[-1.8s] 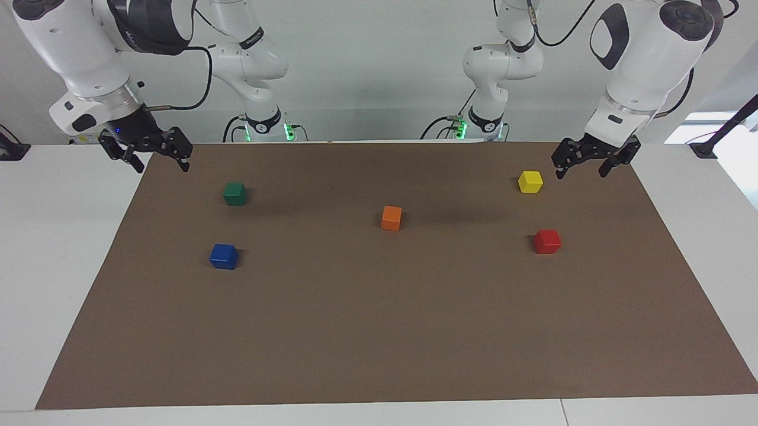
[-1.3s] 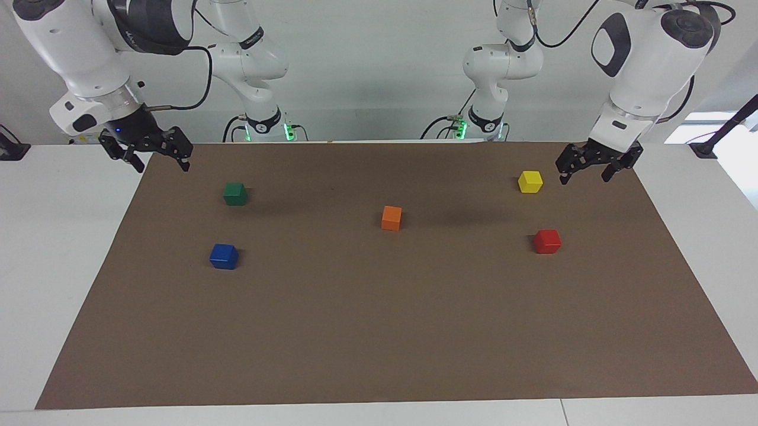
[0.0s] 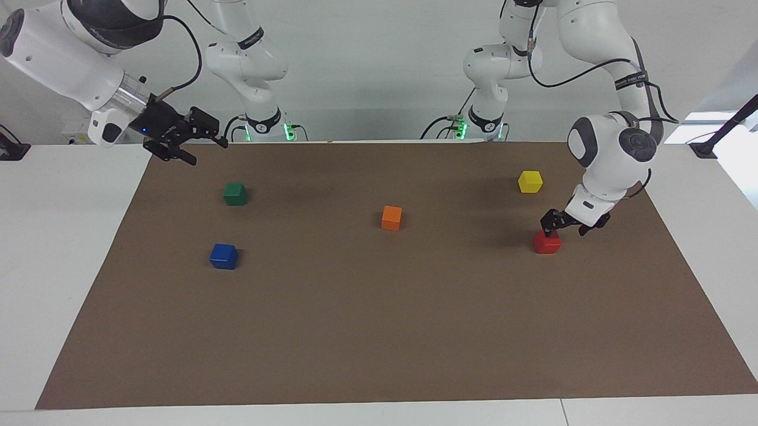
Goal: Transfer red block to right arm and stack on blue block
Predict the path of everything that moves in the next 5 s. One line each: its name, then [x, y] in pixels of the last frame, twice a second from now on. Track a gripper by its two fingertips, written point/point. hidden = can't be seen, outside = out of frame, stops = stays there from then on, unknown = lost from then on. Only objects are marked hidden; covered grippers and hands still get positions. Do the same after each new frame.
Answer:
red block: [547, 241] [547, 241] [547, 241] [547, 242] [541, 236] [526, 212] [494, 198] [449, 184] [377, 170] [359, 155] [356, 147]
robot's left gripper: [548, 235]/[580, 234] [537, 243]/[567, 242] [534, 246]/[564, 245] [534, 246]/[557, 245] [534, 245]/[548, 242] [524, 216]/[530, 205] [487, 201]/[480, 183] [457, 203]/[444, 181] [382, 188]/[373, 167] [360, 167]/[354, 147] [356, 161]/[350, 144]
robot's right gripper: [196, 161]/[226, 145] [220, 161]/[236, 140] [236, 157]/[236, 133] [253, 170]/[240, 149] [275, 177]/[255, 155] [299, 177]/[275, 158] [326, 175]/[304, 157] [336, 177]/[316, 158] [344, 175]/[324, 156] [351, 176]/[333, 156] [360, 178]/[343, 158]

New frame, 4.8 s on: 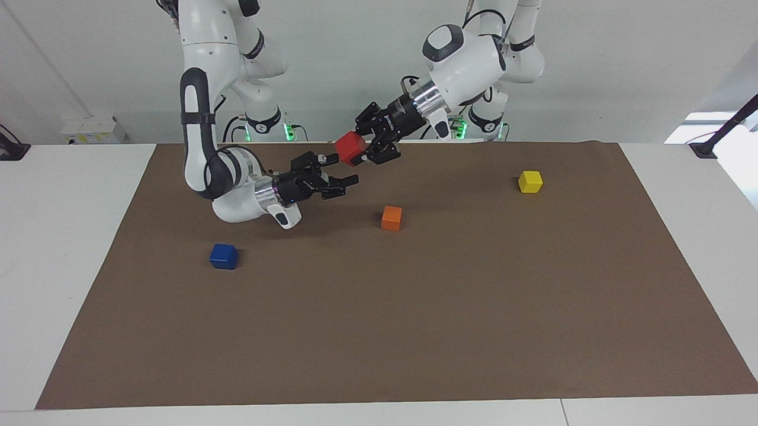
red block: [349, 147] [364, 148] [365, 148] [365, 156] [358, 162] [351, 166] [348, 167] [347, 169] [346, 172] [346, 174] [345, 178]
robot's left gripper: [352, 161]/[345, 143] [366, 161]/[360, 145] [365, 160]/[359, 145] [365, 169]/[359, 153] [363, 179]/[356, 163] [352, 181]/[345, 165] [347, 179]/[341, 163] [346, 179]/[341, 163] [352, 183]/[342, 157] [357, 184]/[346, 157] [385, 181]/[371, 155]
robot's right gripper: [358, 178]/[340, 158] [360, 178]/[343, 158] [360, 179]/[344, 158] [361, 178]/[345, 158] [361, 179]/[345, 159] [361, 179]/[345, 159] [362, 178]/[350, 162] [362, 176]/[353, 164] [362, 181]/[353, 169] stops

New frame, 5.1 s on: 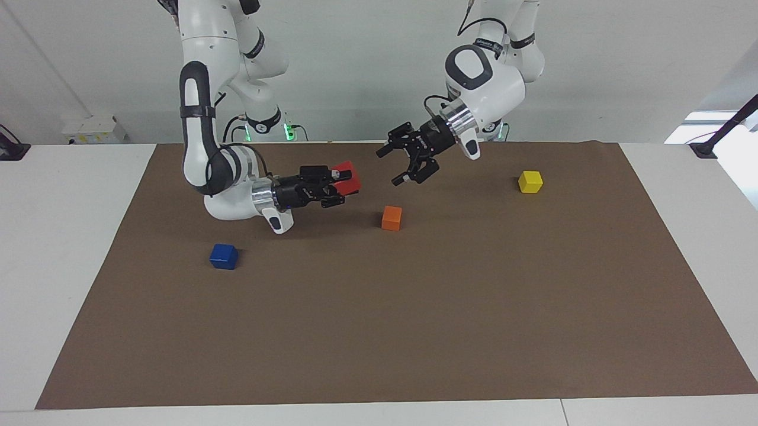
red block: [345, 179] [317, 171] [263, 179] [210, 195] [199, 212] [202, 225] [210, 233] [206, 238] [210, 242] stops
robot's left gripper: [395, 183]/[379, 156] [458, 201]/[440, 177] [525, 213]/[513, 189] [569, 214]/[573, 191] [573, 200]/[598, 183] [569, 195]/[602, 185] [552, 186]/[588, 180] [538, 175]/[573, 170] [545, 172]/[579, 170] [547, 174]/[582, 172] [551, 177]/[587, 174]
robot's right gripper: [358, 188]/[351, 175] [334, 184]/[334, 171] [266, 188]/[278, 180] [204, 205]/[226, 203] [190, 220]/[212, 222] [197, 235]/[218, 238] [205, 241]/[226, 243] [198, 247]/[219, 249] [203, 251]/[223, 255] stops

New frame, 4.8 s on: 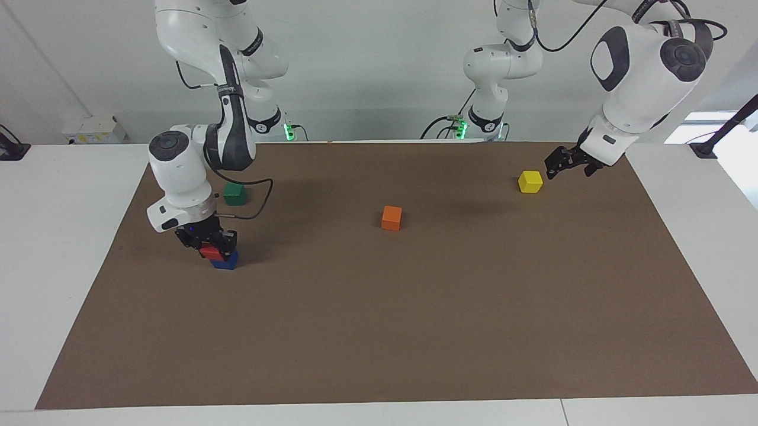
robot's right gripper: [205, 255]/[225, 258] [206, 255]/[226, 258] [206, 254]/[225, 258] [199, 250]/[231, 255] [190, 244]/[224, 250] [186, 204]/[223, 209] [178, 176]/[217, 180] [173, 174]/[213, 177] [167, 172]/[207, 176] [161, 169]/[200, 174] [159, 169]/[198, 174]

